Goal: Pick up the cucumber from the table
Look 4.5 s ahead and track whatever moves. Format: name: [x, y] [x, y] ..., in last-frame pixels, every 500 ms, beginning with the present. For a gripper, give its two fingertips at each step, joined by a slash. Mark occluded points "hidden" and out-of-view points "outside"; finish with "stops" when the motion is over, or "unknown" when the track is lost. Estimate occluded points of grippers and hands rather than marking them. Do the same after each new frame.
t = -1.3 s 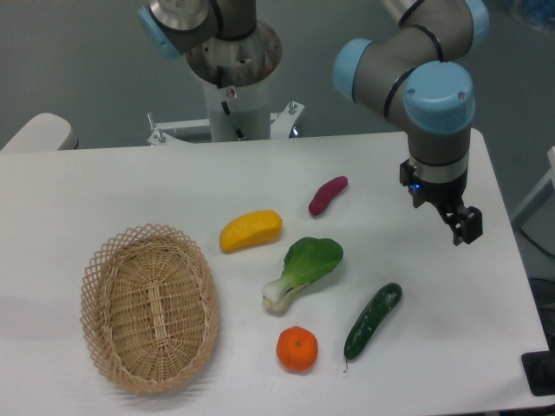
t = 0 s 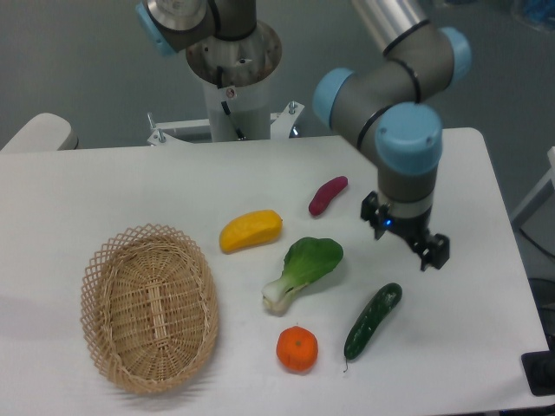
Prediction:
dark green cucumber: [372, 321] [372, 321] [372, 321] [372, 321] [372, 321] [371, 322] [375, 321] [370, 309] [341, 294] [324, 285]
gripper: [425, 264]/[383, 236] [406, 297]/[361, 275] [411, 322]/[365, 301] [409, 323]/[364, 302] [396, 318]/[353, 297] [380, 315]/[369, 309] [386, 315]/[376, 310] [390, 300]/[380, 294] [348, 285]/[337, 279] [333, 276]/[322, 270]

